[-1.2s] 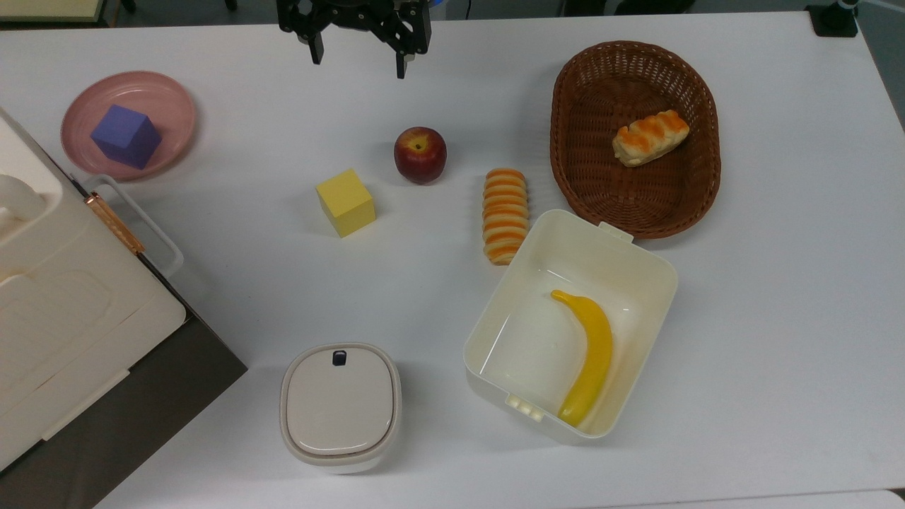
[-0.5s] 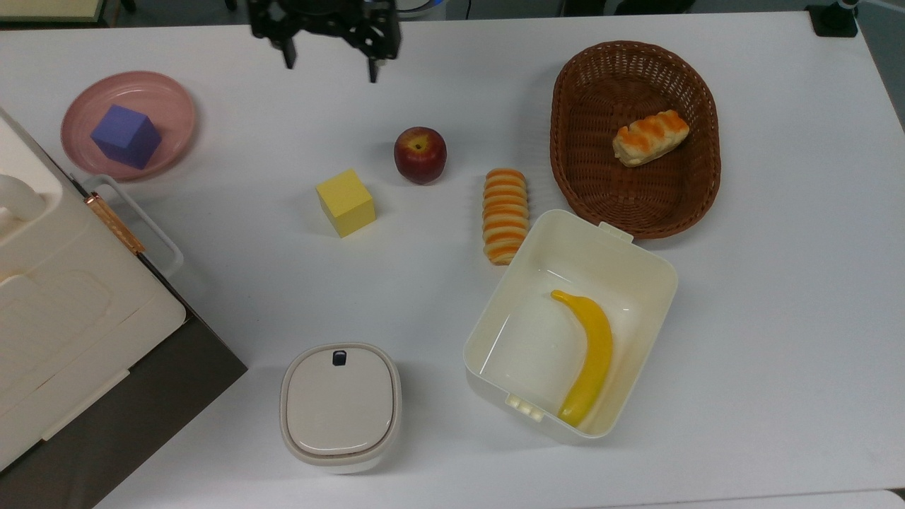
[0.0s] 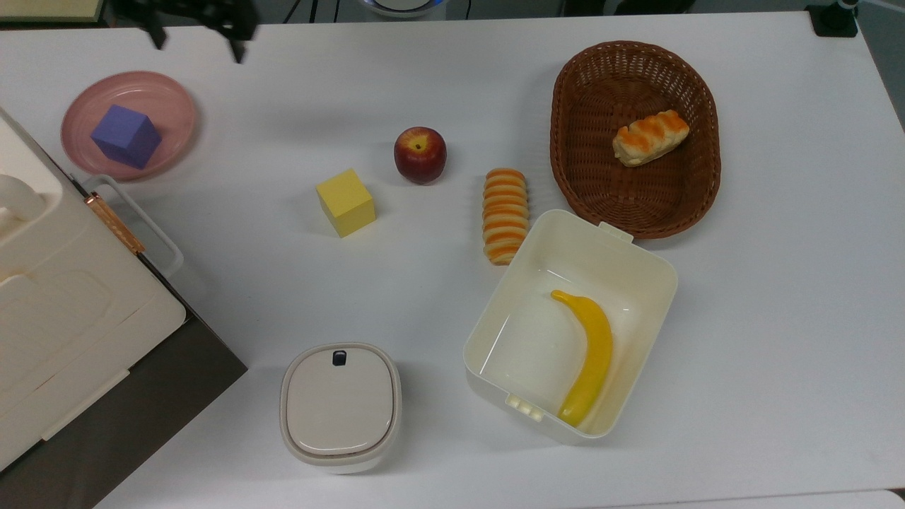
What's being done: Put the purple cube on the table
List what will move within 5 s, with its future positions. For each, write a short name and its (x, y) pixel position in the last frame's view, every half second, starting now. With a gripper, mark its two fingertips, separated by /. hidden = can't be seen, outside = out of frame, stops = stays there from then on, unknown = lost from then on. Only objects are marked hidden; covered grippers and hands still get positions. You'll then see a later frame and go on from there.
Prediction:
purple cube: (126, 136) (126, 136) (126, 136) (126, 136) (122, 137) (141, 140) (174, 146) (233, 172) (263, 187) stops
gripper: (162, 44)/(235, 57) (60, 51)/(127, 65) (78, 100)/(135, 115) (90, 115)/(145, 129) (108, 133)/(149, 143) (104, 121)/(139, 129) (162, 140)/(199, 148) (260, 170)/(307, 183) (301, 156)/(370, 169) (322, 107)/(399, 117) (327, 70)/(405, 80)

